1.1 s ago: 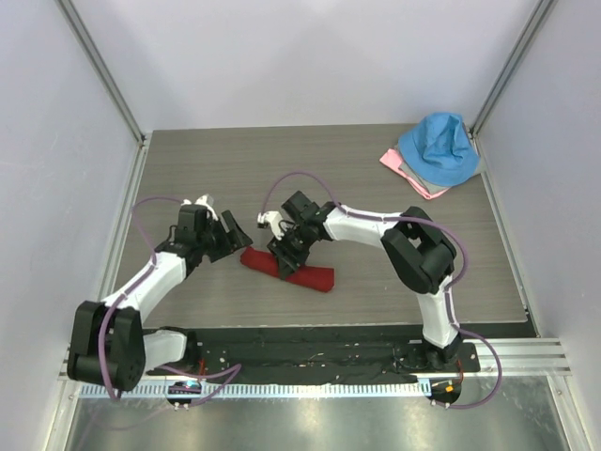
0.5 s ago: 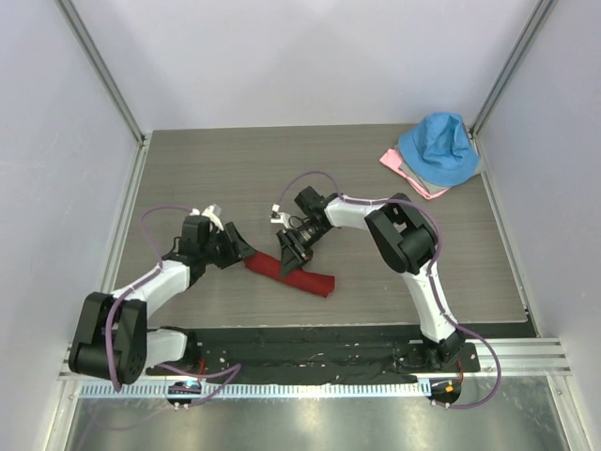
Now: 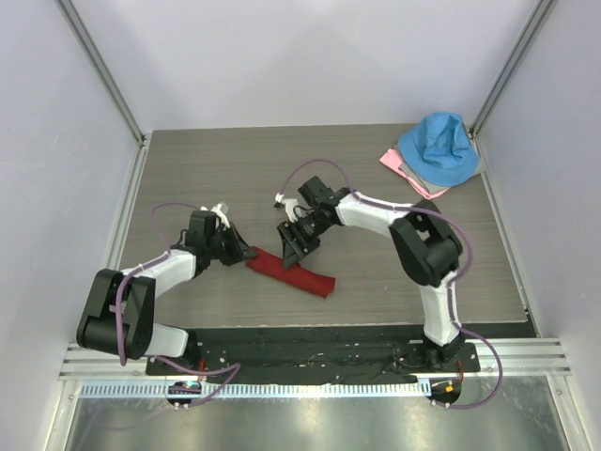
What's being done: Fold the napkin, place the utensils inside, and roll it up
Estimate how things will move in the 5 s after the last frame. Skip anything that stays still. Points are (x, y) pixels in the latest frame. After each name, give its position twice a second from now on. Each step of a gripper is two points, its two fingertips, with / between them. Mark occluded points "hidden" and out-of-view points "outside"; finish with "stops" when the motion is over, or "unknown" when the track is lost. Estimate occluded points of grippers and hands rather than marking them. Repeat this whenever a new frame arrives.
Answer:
rolled red napkin: (291, 272) (290, 274) (292, 271) (294, 266) (295, 263) (296, 260) (297, 259) (297, 258) (297, 256) (295, 256) (291, 256)
robot's left gripper: (255, 253)/(255, 253) (257, 253)/(257, 253) (255, 254)/(260, 251) (242, 254)/(258, 246) (251, 249)/(263, 243) (259, 242)/(259, 242) (260, 243)/(261, 243) (261, 244)/(261, 243) (261, 244)/(261, 244) (261, 243)/(262, 243) (243, 238)/(260, 230)
robot's right gripper: (284, 268)/(293, 262) (278, 284)/(286, 262) (286, 281)/(292, 262) (288, 265)/(292, 259) (285, 266)/(289, 261) (279, 267)/(290, 251) (281, 273)/(290, 252) (282, 267)/(292, 247) (291, 265)/(301, 241) (293, 262)/(301, 246) (292, 260)/(295, 256)

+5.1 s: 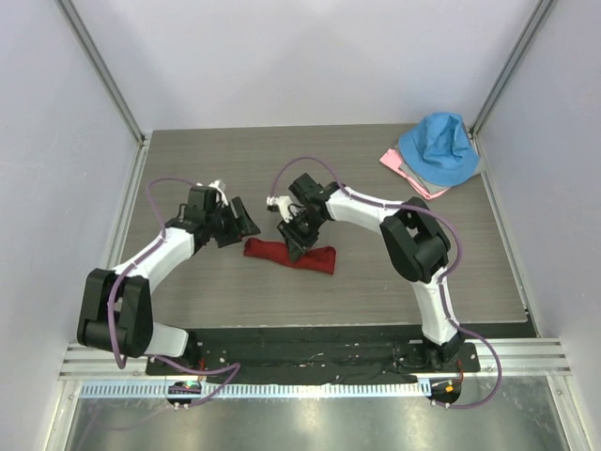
rolled red napkin: (290, 256) (293, 255) (295, 254) (298, 253) (298, 254) (298, 256) (298, 256) (298, 256) (298, 257) (308, 240) (340, 219)
robot's left gripper: (242, 238)/(259, 230) (252, 244)/(269, 238) (257, 242)/(268, 238) (259, 242)/(269, 238) (258, 242)/(269, 238) (258, 242)/(269, 238) (258, 243)/(269, 238) (258, 243)/(269, 239) (256, 243)/(271, 238) (233, 241)/(259, 229) (216, 222)/(242, 209)
robot's right gripper: (292, 260)/(295, 257) (291, 259)/(294, 258) (288, 256)/(300, 252) (280, 258)/(293, 234) (281, 264)/(292, 237) (281, 271)/(290, 245) (274, 260)/(285, 232) (284, 262)/(295, 236) (284, 263)/(294, 244) (302, 237)/(311, 230) (332, 217)/(345, 212)

